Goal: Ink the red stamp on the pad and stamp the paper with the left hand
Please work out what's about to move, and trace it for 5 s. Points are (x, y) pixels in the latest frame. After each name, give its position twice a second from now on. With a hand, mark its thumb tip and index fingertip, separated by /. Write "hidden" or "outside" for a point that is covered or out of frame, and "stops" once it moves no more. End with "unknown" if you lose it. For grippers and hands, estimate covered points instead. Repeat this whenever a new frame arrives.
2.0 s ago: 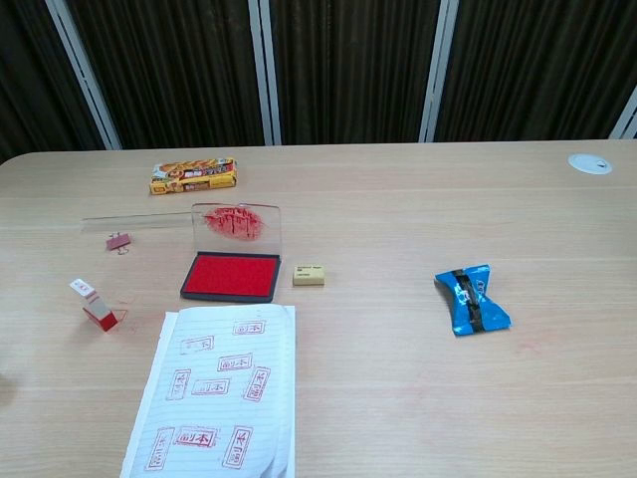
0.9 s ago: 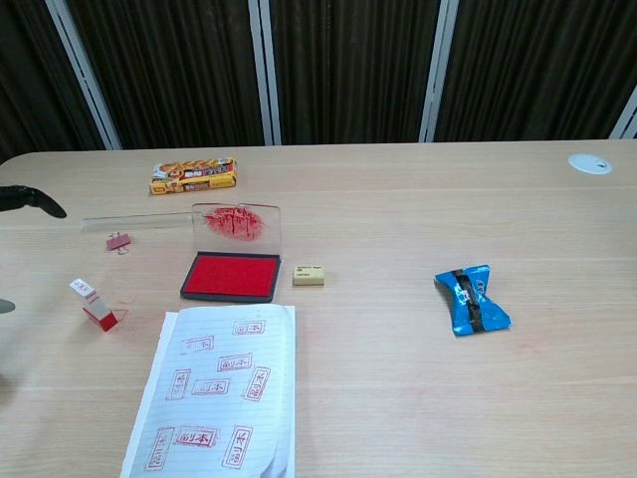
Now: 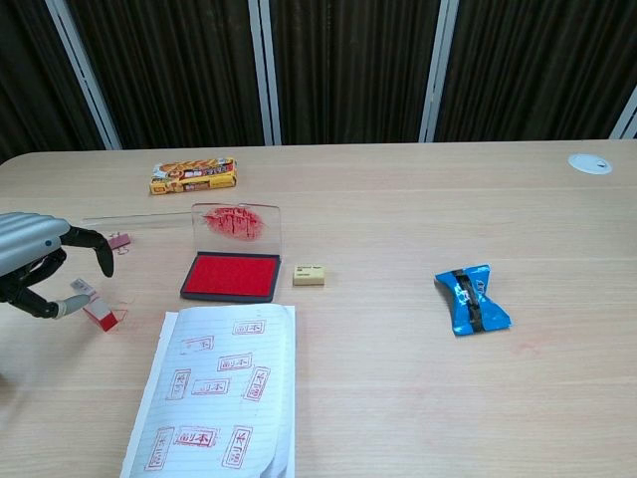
white and red stamp: (95, 305) (95, 305) (95, 305) (93, 308) (104, 297) (143, 240) (211, 243) (213, 254) (216, 260) stops
left robot hand: (88, 298)/(108, 275) (85, 305)/(105, 285) (84, 303)/(99, 287) (87, 305)/(90, 293) (98, 294)/(97, 282) (137, 235)/(135, 223) (210, 237)/(207, 225) (213, 246)/(209, 235) (217, 253)/(213, 242) (220, 259)/(216, 247) (219, 262)/(215, 250)

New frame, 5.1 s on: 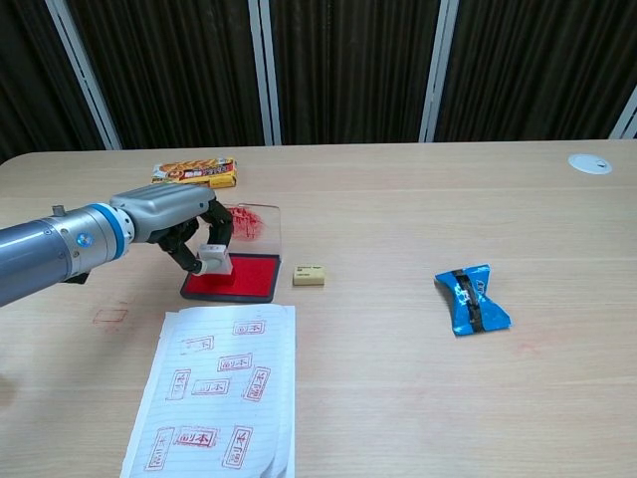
white and red stamp: (216, 265) (219, 244) (193, 257) (183, 293) (192, 300) (194, 306) (192, 313) (193, 313) (193, 313) (189, 302) (169, 261)
left robot hand: (219, 263)/(215, 250) (221, 239)/(218, 227) (191, 252)/(192, 238) (184, 289)/(182, 274) (195, 296)/(190, 281) (196, 303)/(192, 288) (195, 313)/(190, 297) (196, 314)/(191, 298) (196, 314)/(192, 298) (192, 303)/(188, 287) (173, 261)/(169, 246)

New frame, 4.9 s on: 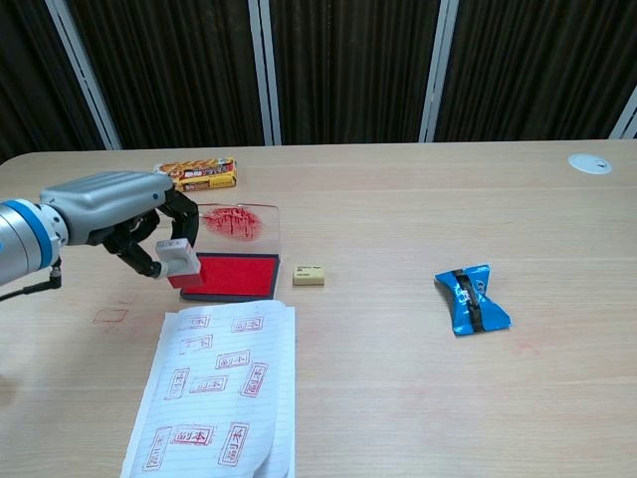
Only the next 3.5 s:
white and red stamp: (180, 263) (126, 253) (127, 271) (130, 279) (138, 280) stops
left robot hand: (184, 263)/(180, 248) (129, 251)/(125, 237) (128, 269)/(127, 254) (132, 276)/(134, 260) (129, 277)/(138, 255) (121, 269)/(141, 235) (41, 217)/(64, 113) outside

